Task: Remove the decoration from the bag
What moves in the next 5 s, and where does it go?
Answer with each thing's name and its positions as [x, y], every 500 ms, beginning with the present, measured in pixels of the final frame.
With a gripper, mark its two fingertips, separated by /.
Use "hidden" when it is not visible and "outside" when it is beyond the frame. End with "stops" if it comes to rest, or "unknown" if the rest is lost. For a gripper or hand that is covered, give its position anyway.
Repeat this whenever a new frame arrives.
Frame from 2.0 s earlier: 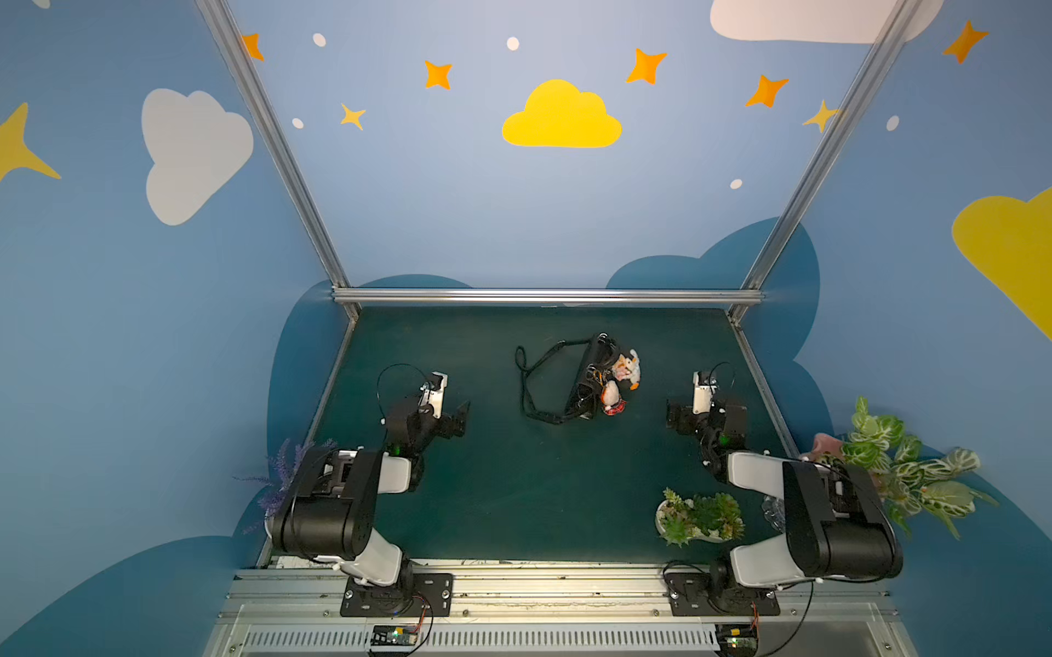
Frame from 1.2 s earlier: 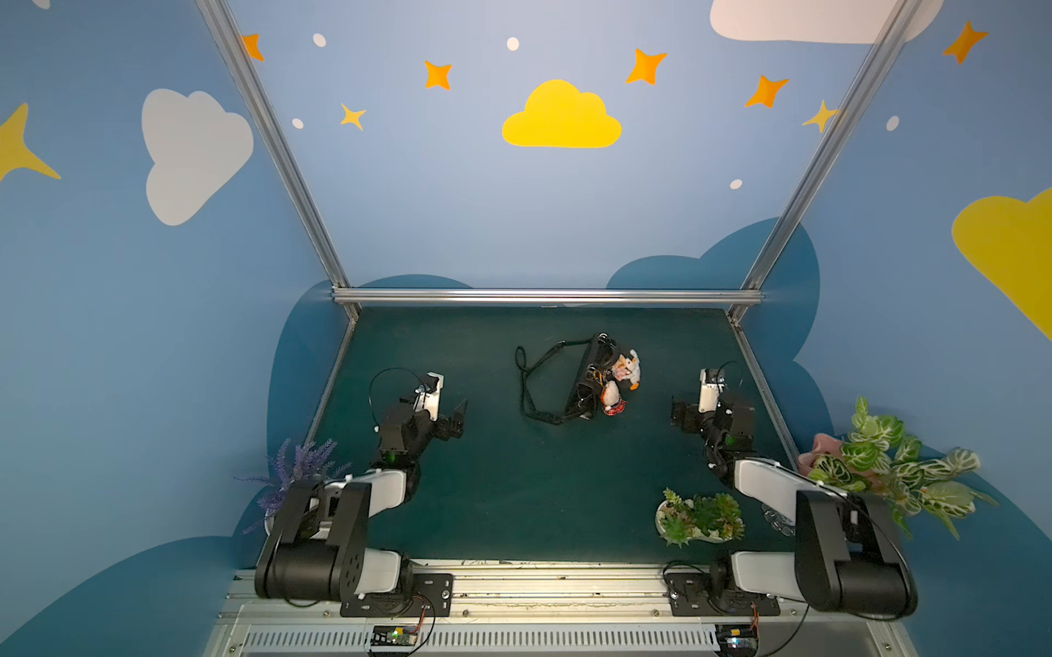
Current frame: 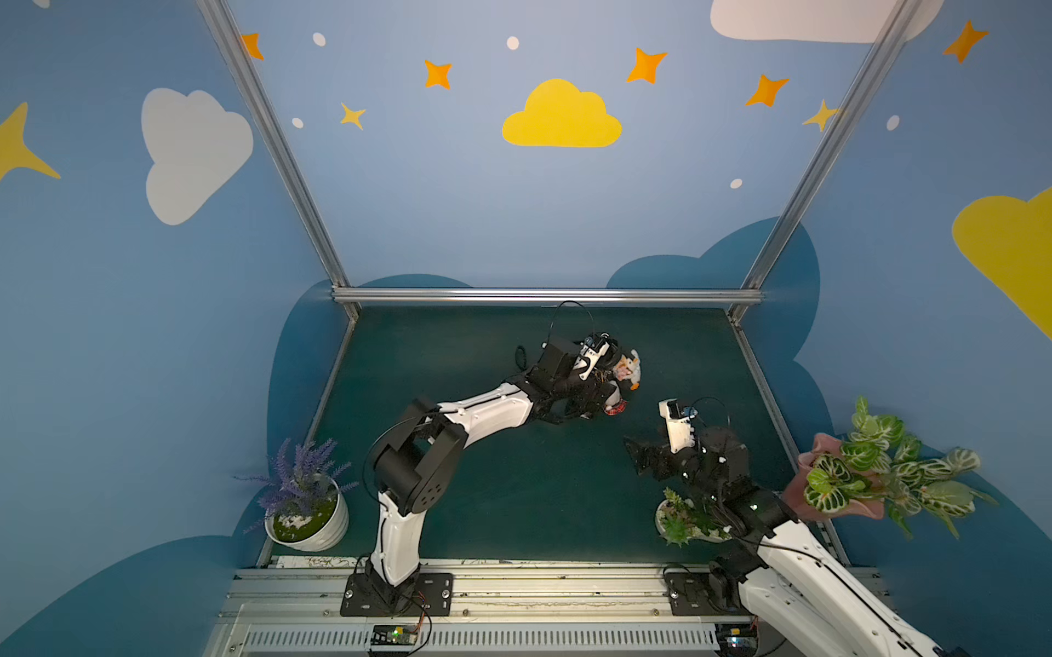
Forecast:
black handbag with strap: [587, 376] [585, 378] [570, 411] [559, 455] stops
red and white plush charm: [613, 399] [605, 398] [584, 437] [565, 491] [565, 491] [564, 491] [564, 491] [564, 491] [564, 490] [566, 486] [568, 481]
grey penguin plush charm: [628, 370] [631, 379] [616, 416] [600, 465] [602, 463] stops
left gripper: [613, 381]/[602, 402] [603, 376]/[592, 398] [581, 412]/[570, 432] [559, 460]/[547, 478] [547, 470]/[539, 485] [546, 468]/[539, 481] [549, 471]/[543, 481] stops
right gripper: [623, 439]/[634, 466] [633, 439]/[643, 468] [625, 446]/[636, 474] [602, 467]/[616, 491] [580, 499]/[605, 527] [560, 478]/[575, 503] [552, 471]/[564, 497] [551, 466]/[561, 492] [551, 465]/[560, 491] [552, 463]/[558, 487] [555, 459]/[557, 479]

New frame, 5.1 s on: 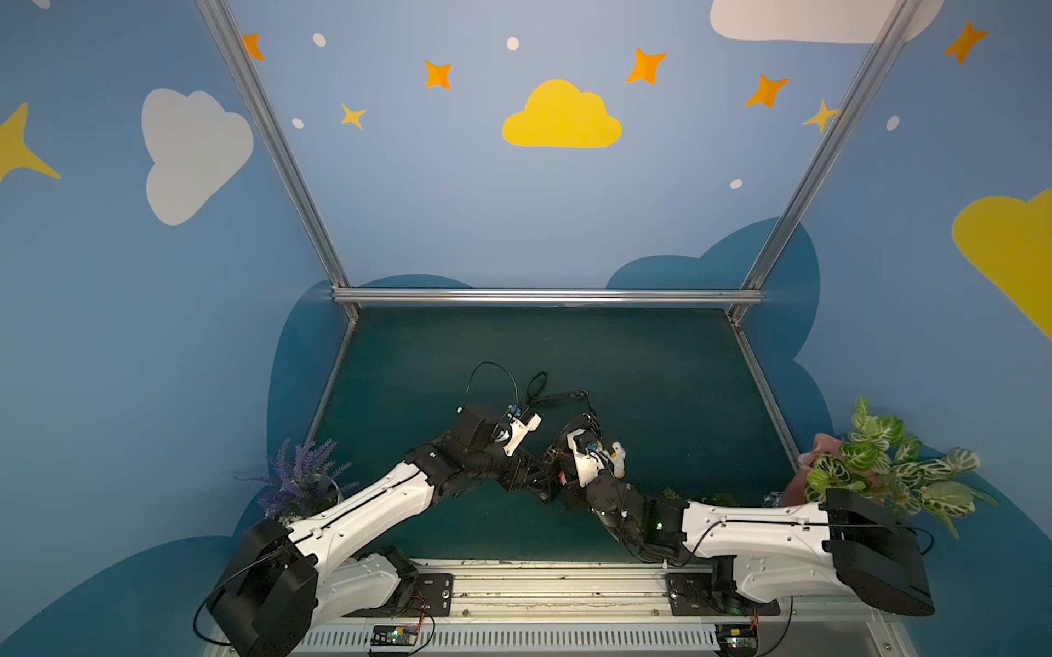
red and white plush charm: [569, 480] [571, 478] [574, 478] [573, 478] [571, 479] [571, 480] [562, 463] [534, 429] [511, 386] [520, 369] [513, 375]
left gripper: [554, 475]/[549, 485] [554, 475]/[548, 487] [555, 468]/[545, 488] [564, 456]/[555, 479] [565, 459]/[559, 471] [563, 460]/[559, 469] [552, 444]/[549, 450] [528, 403]/[526, 408] [507, 364]/[505, 369] [507, 348]/[505, 353] [502, 354]/[500, 361]
right gripper: [556, 458]/[557, 478] [562, 453]/[560, 470] [567, 451]/[565, 464] [567, 454]/[565, 464] [564, 456]/[563, 466] [560, 462]/[562, 475] [564, 475]/[584, 505] [602, 462]/[621, 498] [594, 472]/[615, 507] stops

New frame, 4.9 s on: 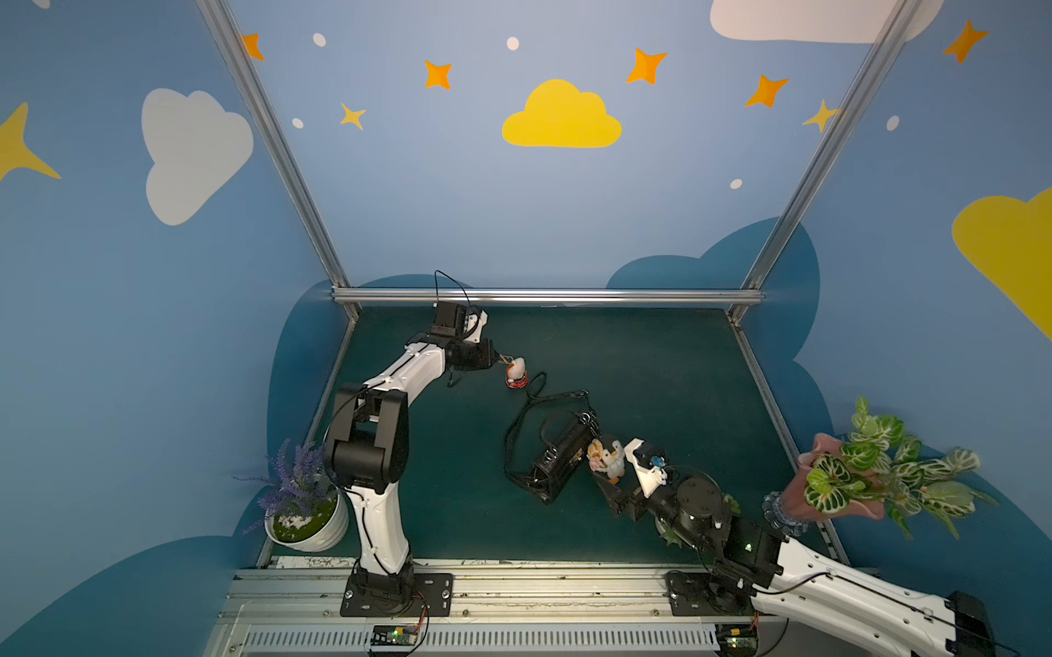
black handbag with strap: [559, 455] [559, 455] [559, 455] [559, 455] [557, 455] [557, 455] [543, 459] [531, 466] stops
red and white plush charm: [516, 373] [501, 385] [498, 388] [498, 388] [498, 388] [498, 388] [498, 388] [498, 388] hidden [498, 388] [498, 388]
grey penguin plush charm: [607, 460] [607, 459] [605, 462] [603, 463] [605, 463] [605, 463] [592, 473] [583, 482] stops
left gripper: [501, 353]/[500, 358] [503, 359]/[500, 370] [532, 377]/[524, 398] [556, 422]/[543, 441] [554, 429]/[543, 443] [551, 430]/[546, 439] [540, 433]/[535, 442] [533, 441]/[525, 455] [541, 431]/[526, 452] [547, 430]/[536, 446] [547, 437]/[541, 445]
right gripper: [592, 475]/[613, 509] [597, 466]/[617, 500] [605, 443]/[621, 473] [591, 439]/[606, 462] [588, 433]/[596, 450] [588, 430]/[590, 439] [578, 435]/[579, 443] [569, 447]/[571, 455] stops

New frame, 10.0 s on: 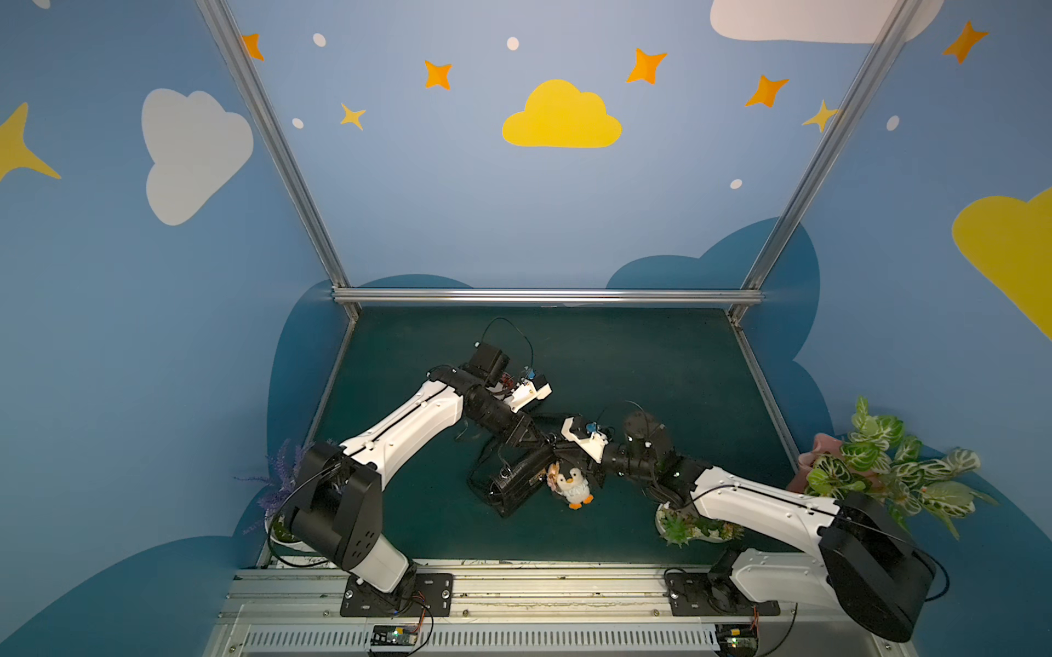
grey penguin plush charm: [569, 485] [569, 485] [566, 481] [567, 475] [569, 474] [572, 471] [571, 474] [564, 460] [539, 408] [485, 413] [468, 415]
left gripper: [547, 439]/[542, 445] [547, 439]/[542, 445] [548, 437]/[541, 444] [554, 427]/[537, 441] [562, 423]/[549, 438] [567, 425]/[558, 436] [566, 428]/[561, 436] [558, 415]/[555, 421] [530, 372]/[527, 379] [476, 383]/[474, 388] [462, 378]/[460, 393]
right gripper: [551, 443]/[552, 452] [551, 442]/[552, 450] [551, 440]/[553, 448] [554, 437]/[556, 445] [556, 437]/[558, 445] [559, 436]/[560, 444] [561, 435]/[560, 444] [568, 433]/[572, 450] [591, 431]/[611, 462] [595, 428]/[615, 459] [599, 426]/[618, 457]

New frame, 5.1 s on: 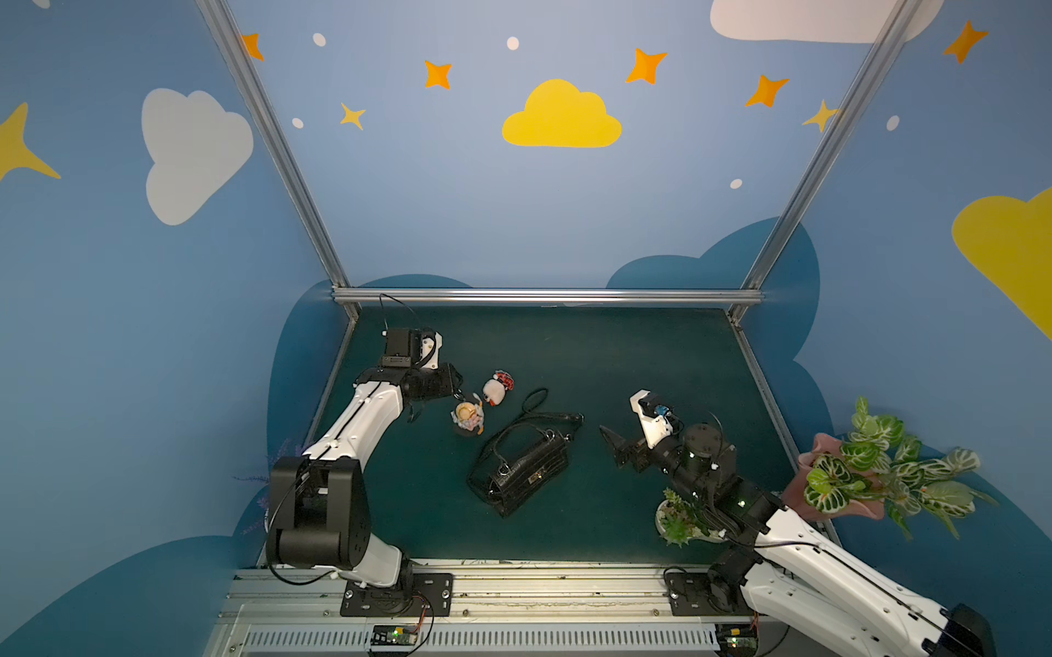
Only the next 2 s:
grey penguin plush charm: [468, 416] [467, 414] [465, 412] [475, 394] [452, 388]
left gripper: [464, 376]/[460, 394] [464, 371]/[460, 396] [455, 432]/[452, 455] [472, 404]/[464, 427] [470, 403]/[464, 426]
right gripper: [600, 425]/[618, 457] [616, 409]/[628, 440] [685, 391]/[685, 417] [677, 409]/[677, 432] [669, 403]/[670, 425]

